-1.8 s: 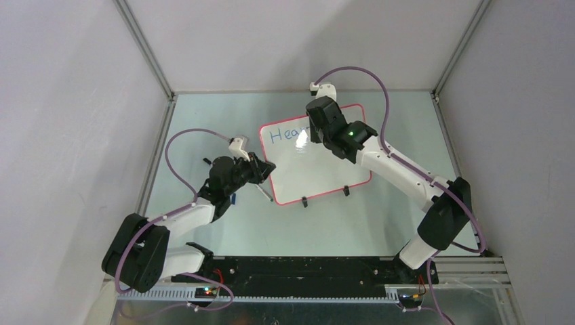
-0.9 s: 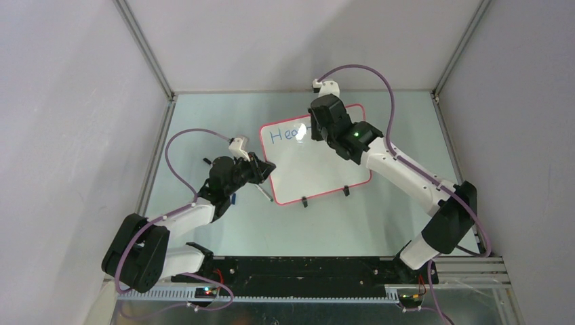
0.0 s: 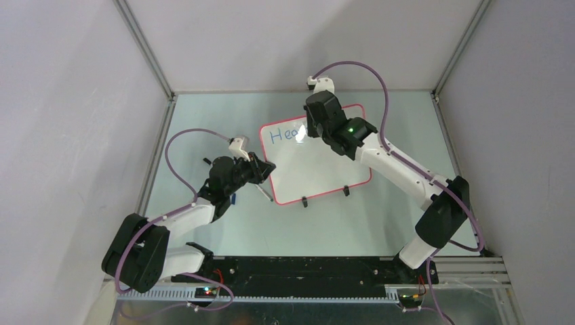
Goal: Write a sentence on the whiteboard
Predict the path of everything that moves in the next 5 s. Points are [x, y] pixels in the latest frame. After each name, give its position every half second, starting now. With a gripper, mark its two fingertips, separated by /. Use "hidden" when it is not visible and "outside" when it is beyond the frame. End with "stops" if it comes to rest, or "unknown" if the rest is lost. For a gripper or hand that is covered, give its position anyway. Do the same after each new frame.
robot's right gripper: [313, 122]/[314, 122] [313, 124]/[314, 123] [315, 129]/[316, 129] [316, 133]/[317, 133] [318, 136]/[319, 136] [320, 136]/[321, 135] [324, 129]/[326, 129] [325, 104]/[327, 104] [329, 118]/[330, 118] [337, 110]/[339, 110] [333, 117]/[334, 116]

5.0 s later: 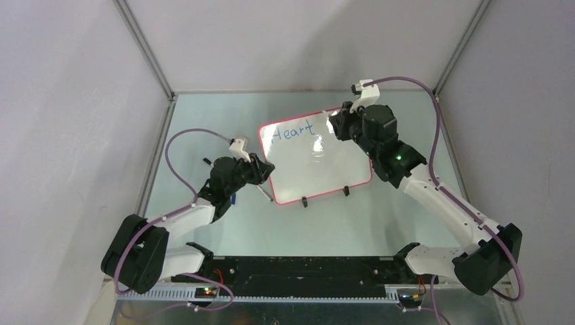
whiteboard marker: [333, 118] [328, 122] [324, 126] [325, 128] [324, 131] [319, 135] [320, 133] [325, 133] [326, 139] [318, 139] [305, 139]
robot's right gripper: [332, 117]/[334, 117] [326, 122]/[327, 121] [323, 128]/[324, 127] [324, 129]/[326, 129] [324, 134]/[325, 133] [321, 135]/[322, 134] [318, 129]/[320, 128] [324, 134]/[325, 134] [327, 140]/[328, 140] [321, 142]/[322, 142] [307, 150]/[308, 150]

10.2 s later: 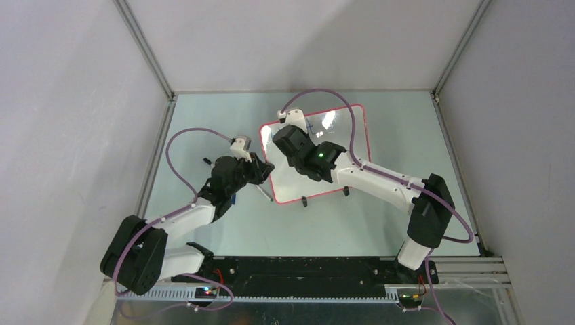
whiteboard marker: hidden hidden hidden hidden hidden hidden [307, 147] [307, 148] [306, 149] [301, 146] [296, 141]
robot's right gripper: [297, 150]/[298, 150] [297, 150]/[299, 150] [299, 149]/[300, 149] [300, 151]/[301, 150] [302, 154]/[303, 153] [307, 157]/[308, 157] [313, 152]/[315, 152] [311, 151]/[312, 150] [308, 150]/[310, 150] stops

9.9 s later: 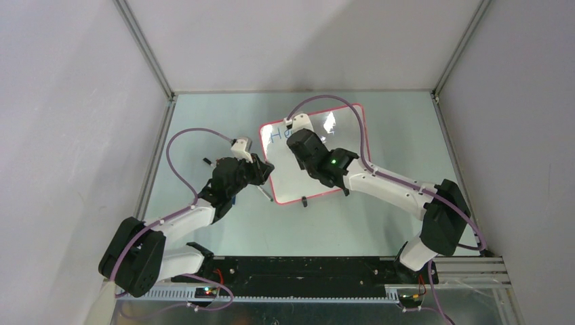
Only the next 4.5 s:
robot's right gripper: [306, 152]/[307, 151] [308, 150]/[309, 149] [308, 149]/[309, 148] [308, 148]/[309, 147] [313, 140]/[314, 140] [312, 140]/[313, 139] [310, 142]/[312, 141] [310, 143]/[311, 142] [310, 146]/[311, 146] [310, 153]/[311, 152]

